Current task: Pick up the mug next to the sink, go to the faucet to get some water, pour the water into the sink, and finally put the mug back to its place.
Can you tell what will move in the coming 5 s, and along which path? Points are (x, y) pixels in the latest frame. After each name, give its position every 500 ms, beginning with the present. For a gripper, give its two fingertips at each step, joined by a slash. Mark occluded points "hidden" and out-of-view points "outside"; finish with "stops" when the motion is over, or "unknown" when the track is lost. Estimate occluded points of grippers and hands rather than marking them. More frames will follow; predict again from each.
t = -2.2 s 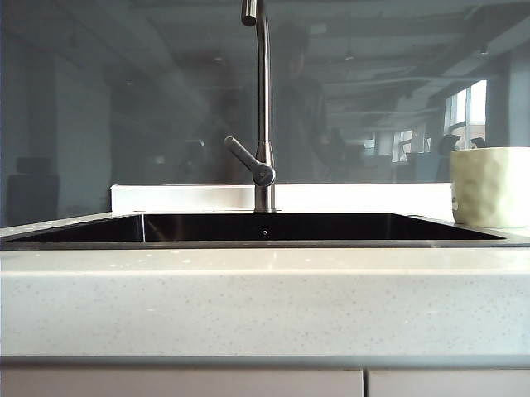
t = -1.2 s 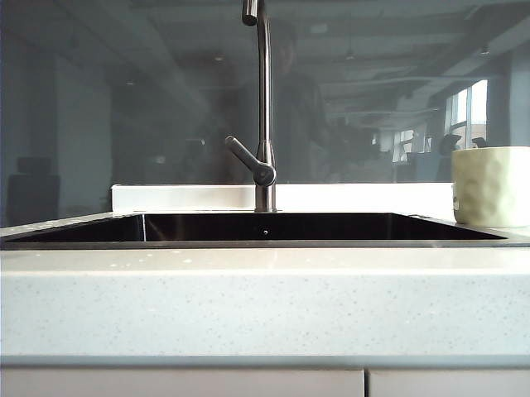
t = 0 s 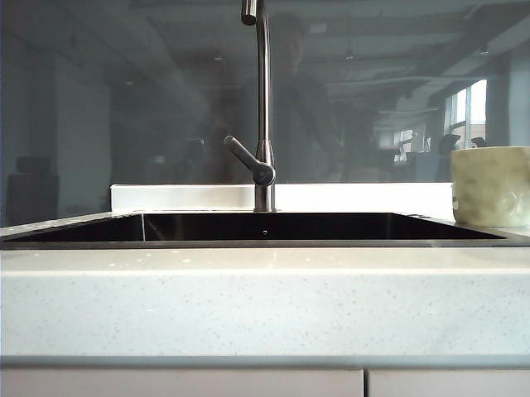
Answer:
pale yellow mug: (494, 187) (496, 187) (501, 186) (425, 122) (335, 53) (298, 72) (275, 77) (258, 68) (250, 55) stops
robot's left gripper: outside outside outside outside (105, 114)/(126, 97) (203, 158)/(212, 142) (231, 137)/(242, 121) (233, 137)/(242, 122) (237, 138)/(243, 121) (236, 132)/(238, 118) (230, 137)/(237, 128)
robot's right gripper: outside outside outside (496, 102)/(500, 104) (380, 67)/(384, 69) (330, 87)/(334, 88) (318, 77)/(322, 78) (295, 68)/(299, 70) (294, 57)/(298, 58) stops

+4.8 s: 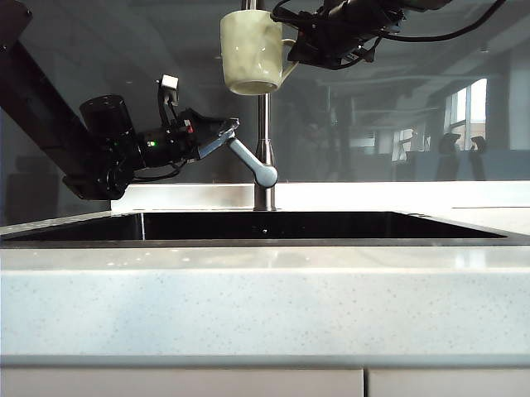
pale yellow mug: (253, 52) (252, 55) (252, 55) (252, 55) (252, 56) (252, 57) (253, 58) (253, 60) (285, 75) (322, 97) (335, 99)
robot's left gripper: (234, 131)/(238, 120) (225, 142)/(235, 133) (225, 142)/(235, 134) (224, 143)/(235, 135) (224, 143)/(235, 135) (224, 144)/(235, 136) (219, 142)/(235, 137) (216, 144)/(231, 137) (210, 127)/(219, 117) (207, 122)/(216, 111) (207, 122)/(216, 111)
robot's right gripper: (295, 57)/(299, 59) (295, 58)/(299, 60) (295, 58)/(299, 60) (295, 59)/(299, 60) (295, 60)/(299, 61) (295, 60)/(299, 61) (295, 61)/(299, 62) (296, 62)/(300, 64) (324, 68)/(328, 68) (337, 66)/(339, 62) (321, 58)/(322, 54)

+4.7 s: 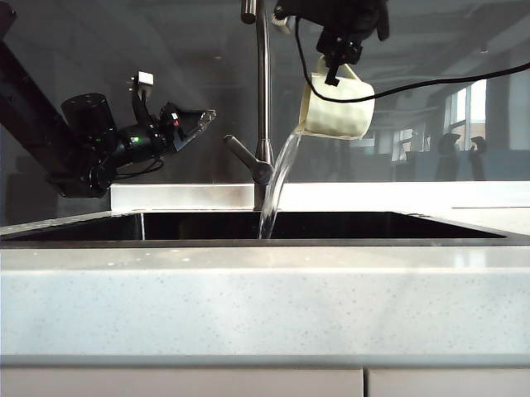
pale yellow mug: (336, 105) (334, 94) (331, 85) (330, 95) (329, 112) (398, 133) (465, 158) (487, 171) (485, 177) (484, 181) (489, 186)
robot's left gripper: (207, 122)/(216, 111) (207, 122)/(216, 111) (208, 123)/(217, 112) (211, 140)/(219, 126) (212, 153)/(221, 136) (210, 136)/(219, 122) stops
robot's right gripper: (332, 64)/(334, 60) (317, 55)/(317, 51) (304, 42)/(303, 38) (306, 42)/(306, 38) (358, 79)/(362, 76) (432, 123)/(437, 123) (525, 154)/(528, 155) outside outside (527, 173)/outside (523, 172)/outside

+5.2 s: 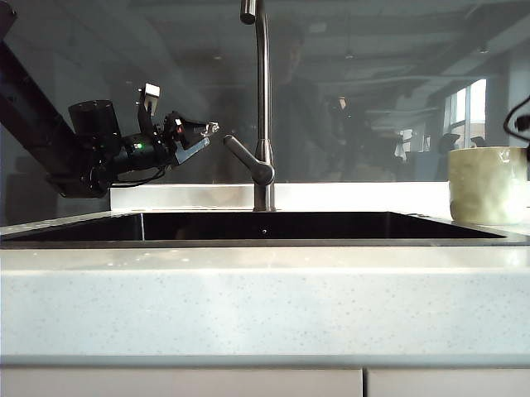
robot's left gripper: (210, 138)/(219, 124) (210, 138)/(219, 124) (211, 145)/(220, 130) (212, 154)/(221, 138) stops
robot's right gripper: (527, 164)/outside outside (525, 50)/(525, 50) (519, 38)/(520, 38) outside outside outside outside outside outside outside

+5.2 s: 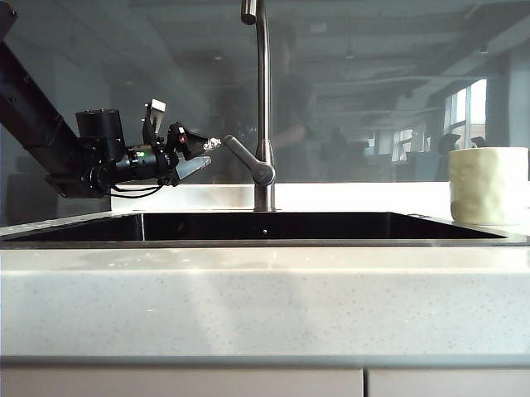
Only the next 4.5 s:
robot's left gripper: (212, 157)/(221, 140) (212, 157)/(221, 138) (178, 101)/(201, 86) outside outside outside outside outside outside outside

